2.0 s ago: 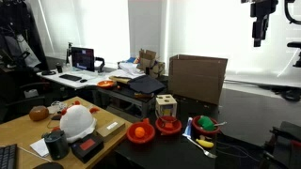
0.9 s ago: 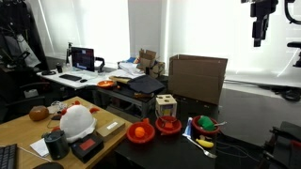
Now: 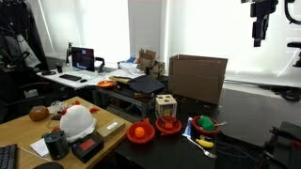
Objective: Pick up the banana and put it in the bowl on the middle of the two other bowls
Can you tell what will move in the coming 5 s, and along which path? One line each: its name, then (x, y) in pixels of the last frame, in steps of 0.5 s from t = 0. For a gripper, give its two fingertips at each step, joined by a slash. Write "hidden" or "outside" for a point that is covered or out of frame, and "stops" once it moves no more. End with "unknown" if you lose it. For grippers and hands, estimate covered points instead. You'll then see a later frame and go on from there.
gripper: (261, 40)/(257, 46) (261, 40)/(257, 46) (247, 46)/(243, 52) (227, 57)/(223, 62) (212, 71)/(209, 74) (203, 85)/(201, 89) (199, 96)/(198, 102) (199, 105)/(197, 112) (197, 114)/(195, 121) (195, 119)/(191, 126) (194, 123)/(190, 130)

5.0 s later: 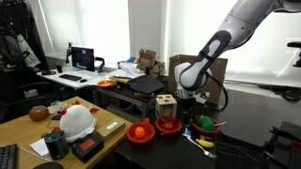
gripper: (194, 123)/(190, 130) (196, 128)/(193, 136) (201, 132)/(197, 140) (204, 134)/(201, 142) (208, 133)/(206, 143) (207, 133)/(205, 142) (208, 133)/(207, 143) (205, 135)/(203, 144) (203, 135)/(201, 144) (202, 136)/(200, 145) (208, 140)/(207, 150)

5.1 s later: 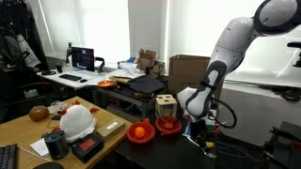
yellow toy banana: (205, 143) (205, 144) (205, 144) (205, 144) (205, 143) (205, 143) (196, 131) (185, 118) (175, 110) (171, 108) (171, 107)
gripper: (209, 141)/(207, 151) (209, 141)/(207, 151) (205, 137)/(203, 146) (207, 141)/(205, 151) (207, 144)/(206, 149) (206, 144)/(206, 147) (200, 135)/(199, 138) (186, 120)/(185, 122) (174, 111)/(173, 114) (173, 108)/(172, 111) (171, 109)/(170, 111)

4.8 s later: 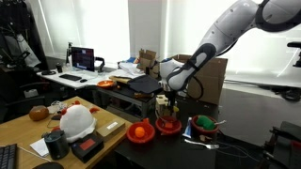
yellow toy banana: (172, 108) (170, 107) (170, 108) (168, 111) (164, 121) stops
gripper: (173, 109)/(172, 112) (171, 109)/(170, 111) (171, 110)/(172, 112) (169, 111)/(170, 114) (168, 107)/(171, 115) (171, 98)/(172, 105) (175, 84)/(177, 91) (180, 73)/(182, 80) (182, 68)/(185, 75) (186, 61)/(187, 68) (190, 57)/(190, 60)

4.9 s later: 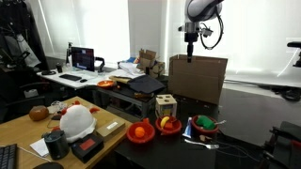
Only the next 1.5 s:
gripper: (189, 58)/(189, 62) (192, 53)/(189, 53) (190, 52)/(187, 52) (184, 53)/(181, 55)

